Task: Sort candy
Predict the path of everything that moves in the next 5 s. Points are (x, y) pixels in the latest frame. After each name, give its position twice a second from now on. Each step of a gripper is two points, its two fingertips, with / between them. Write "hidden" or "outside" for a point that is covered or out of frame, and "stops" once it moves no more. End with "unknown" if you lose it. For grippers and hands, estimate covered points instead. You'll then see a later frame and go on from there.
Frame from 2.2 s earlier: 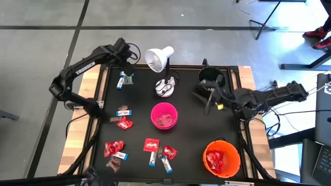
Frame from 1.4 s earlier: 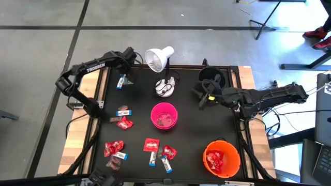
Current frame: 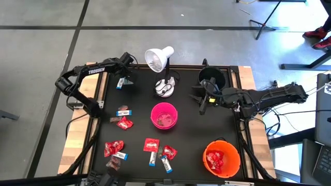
brown candy in clear wrapper: (127, 80) (127, 81) (128, 81) (135, 84) (146, 92) (160, 110) (163, 112) (164, 118) stops
left gripper: (125, 79)/(130, 81) (126, 80)/(129, 82) (126, 80)/(129, 81) (134, 82)/(135, 84) (146, 89)/(146, 91) (161, 108)/(160, 111) (164, 110)/(163, 112) (164, 106)/(160, 116) (144, 92)/(139, 102) (137, 79)/(135, 88) (134, 76)/(133, 83)
right gripper: (191, 87)/(189, 95) (191, 86)/(188, 95) (191, 85)/(188, 94) (190, 85)/(187, 94) (188, 86)/(185, 94) (186, 87)/(184, 95) (185, 89)/(183, 97) (185, 92)/(183, 100) (185, 95)/(183, 103) (183, 94)/(184, 105) (183, 90)/(190, 108)

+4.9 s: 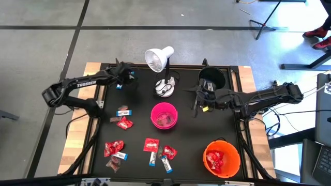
brown candy in clear wrapper: hidden hidden hidden hidden hidden hidden hidden (149, 96) (159, 104) (164, 113) (165, 119)
left gripper: (134, 75)/(133, 83) (134, 76)/(133, 83) (134, 76)/(132, 84) (134, 78)/(132, 83) (134, 80)/(132, 82) (135, 81)/(134, 83) (140, 88)/(139, 90) (149, 97)/(148, 99) (161, 107)/(160, 109) (164, 109)/(162, 115) (156, 97)/(153, 106)
right gripper: (183, 90)/(191, 108) (182, 90)/(189, 108) (182, 91)/(187, 108) (179, 94)/(182, 108) (176, 97)/(178, 107) (174, 99)/(175, 108) (175, 101)/(175, 110) (179, 101)/(180, 110) (185, 100)/(187, 110) (185, 106)/(187, 116) (186, 107)/(187, 118)

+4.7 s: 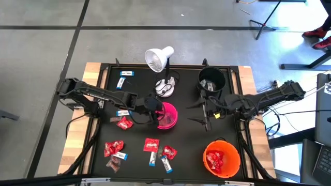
blue and white candy bar: (121, 83) (121, 83) (121, 83) (121, 83) (121, 83) (121, 83) (121, 83) (124, 85) (128, 86) (132, 81) (144, 86)
left gripper: (165, 109)/(162, 118) (150, 89)/(146, 99) (137, 80)/(132, 87) (128, 79)/(122, 83) (125, 80)/(117, 81) (124, 81)/(118, 81) (124, 82)/(120, 82) (126, 84)/(123, 83) (129, 85)/(127, 84) (131, 81)/(132, 83) (141, 87)/(142, 89)
right gripper: (186, 107)/(187, 118) (186, 107)/(187, 118) (186, 108)/(187, 119) (186, 108)/(187, 119) (186, 108)/(187, 119) (186, 107)/(187, 118) (186, 107)/(187, 118) (186, 107)/(187, 118) (186, 107)/(187, 118) (186, 107)/(188, 118) (187, 96)/(190, 107)

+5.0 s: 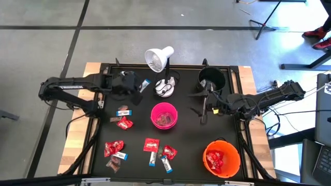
blue and white candy bar: (144, 86) (161, 91) (167, 89) (168, 89) (168, 89) (170, 88) (188, 79) (214, 68) (215, 76) (209, 85) (208, 86)
left gripper: (141, 87)/(142, 89) (157, 93)/(157, 95) (163, 90)/(164, 92) (164, 90)/(164, 92) (164, 90)/(164, 93) (162, 87)/(163, 92) (158, 84)/(160, 90) (156, 83)/(158, 90) (156, 83)/(158, 90) (149, 80)/(152, 86) (132, 73)/(137, 76)
right gripper: (187, 96)/(190, 107) (185, 82)/(184, 91) (175, 78)/(173, 86) (173, 80)/(172, 87) (172, 83)/(172, 87) (174, 84)/(174, 85) (192, 75)/(191, 77) (216, 66)/(214, 68) (218, 68)/(214, 73) (212, 69)/(208, 77) (210, 71)/(206, 78)

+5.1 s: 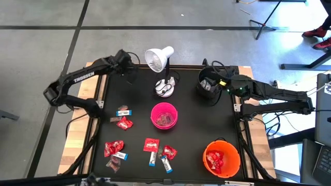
blue and white candy bar: hidden hidden (127, 77) (128, 84) (129, 86) (129, 86) (130, 85) (131, 85) (132, 84) (140, 85) (159, 91)
left gripper: (127, 71)/(133, 73) (124, 73)/(129, 76) (125, 75)/(128, 79) (128, 81)/(130, 86) (129, 83)/(131, 88) (128, 84)/(131, 88) (129, 84)/(130, 87) (129, 84)/(131, 86) (131, 84)/(132, 86) (139, 88)/(140, 90) (163, 97)/(163, 99)
right gripper: (209, 71)/(205, 78) (207, 73)/(203, 80) (207, 73)/(202, 80) (205, 74)/(201, 81) (201, 77)/(197, 84) (198, 79)/(195, 86) (198, 80)/(195, 86) (198, 80)/(195, 86) (198, 80)/(195, 87) (193, 81)/(192, 90) (181, 84)/(183, 92)

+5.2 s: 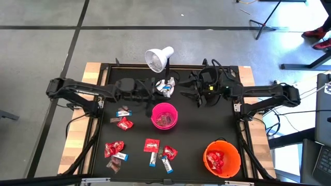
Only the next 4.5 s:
blue and white candy bar: (167, 91) (172, 95) (174, 96) (186, 89) (198, 82) (212, 75) (222, 72) (213, 81) (209, 84) (209, 84)
left gripper: (170, 98)/(170, 100) (175, 100)/(175, 102) (177, 101)/(176, 103) (168, 99)/(167, 103) (160, 97)/(158, 104) (157, 96)/(156, 104) (163, 97)/(162, 104) (157, 98)/(156, 106) (152, 124)/(151, 132) (157, 142)/(154, 149)
right gripper: (178, 84)/(179, 92) (172, 86)/(174, 94) (170, 89)/(172, 95) (184, 84)/(185, 88) (198, 79)/(198, 82) (212, 73)/(211, 75) (223, 68)/(220, 71) (213, 72)/(210, 78) (207, 76)/(206, 85) (206, 78)/(206, 87)

